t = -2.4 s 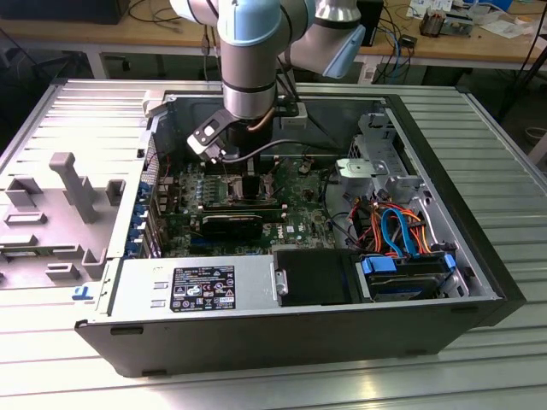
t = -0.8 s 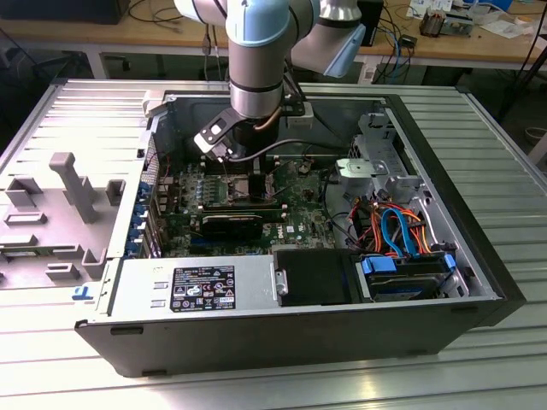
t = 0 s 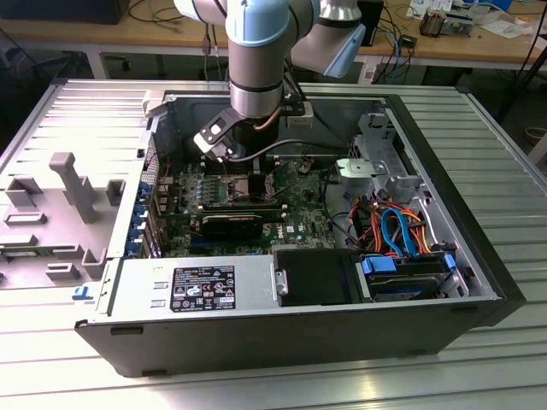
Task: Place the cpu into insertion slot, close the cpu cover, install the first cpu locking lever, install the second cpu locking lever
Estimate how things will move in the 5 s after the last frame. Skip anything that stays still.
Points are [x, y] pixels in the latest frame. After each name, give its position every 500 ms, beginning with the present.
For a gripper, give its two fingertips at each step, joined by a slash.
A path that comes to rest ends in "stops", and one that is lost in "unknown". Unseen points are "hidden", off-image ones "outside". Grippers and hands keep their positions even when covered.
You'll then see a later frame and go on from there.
gripper: [255, 198]/[254, 178] [255, 195]/[254, 175] [255, 194]/[254, 176] [255, 190]/[254, 183] [254, 187]/[254, 187] [254, 189]/[254, 189] [255, 182]/[255, 182] [256, 170]/[256, 170] [256, 163]/[256, 163] [256, 159]/[256, 159] [256, 157]/[256, 156]

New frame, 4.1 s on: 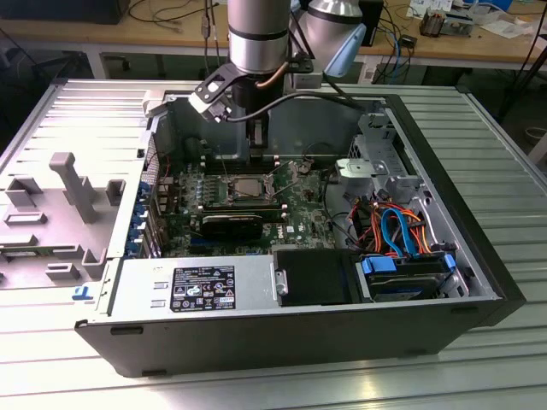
gripper: [256, 162]/[256, 162] [256, 158]/[256, 158] [256, 157]/[256, 156] [256, 157]/[256, 156] [266, 158]/[266, 158] [275, 159]/[275, 159] [283, 160]/[283, 160] [296, 162]/[296, 162] [300, 164]/[300, 163] [304, 164]/[304, 164] [306, 165]/[306, 165]

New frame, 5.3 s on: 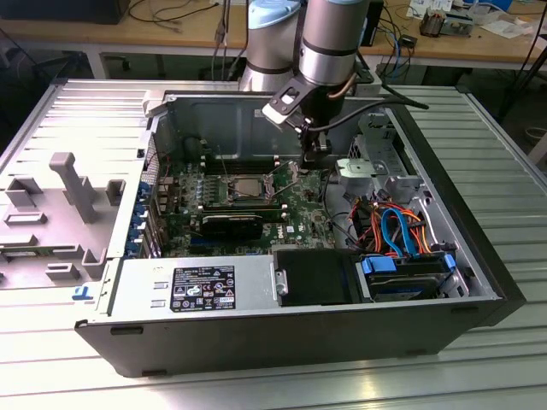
metal CPU cover frame: [283, 179] [280, 177] [273, 174] [266, 174] [250, 183] stops
gripper: [306, 167]/[305, 167] [297, 168]/[297, 168] [285, 168]/[285, 168] [274, 168]/[274, 168] [260, 171]/[260, 171] [244, 176]/[244, 175] [238, 182]/[238, 181] [238, 186]/[238, 186] [241, 183]/[241, 183] [250, 181]/[250, 181] [253, 177]/[252, 177]

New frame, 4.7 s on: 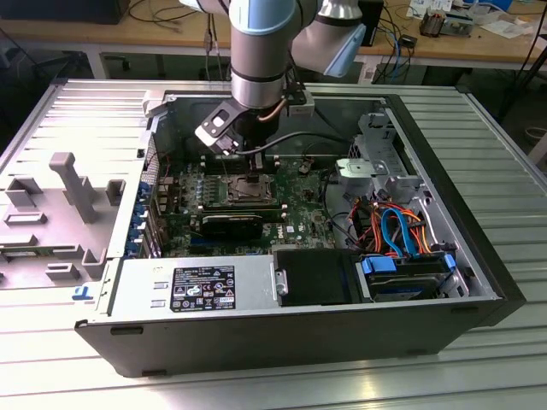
gripper: [252, 181]/[252, 180] [253, 173]/[253, 173] [253, 168]/[253, 168] stops

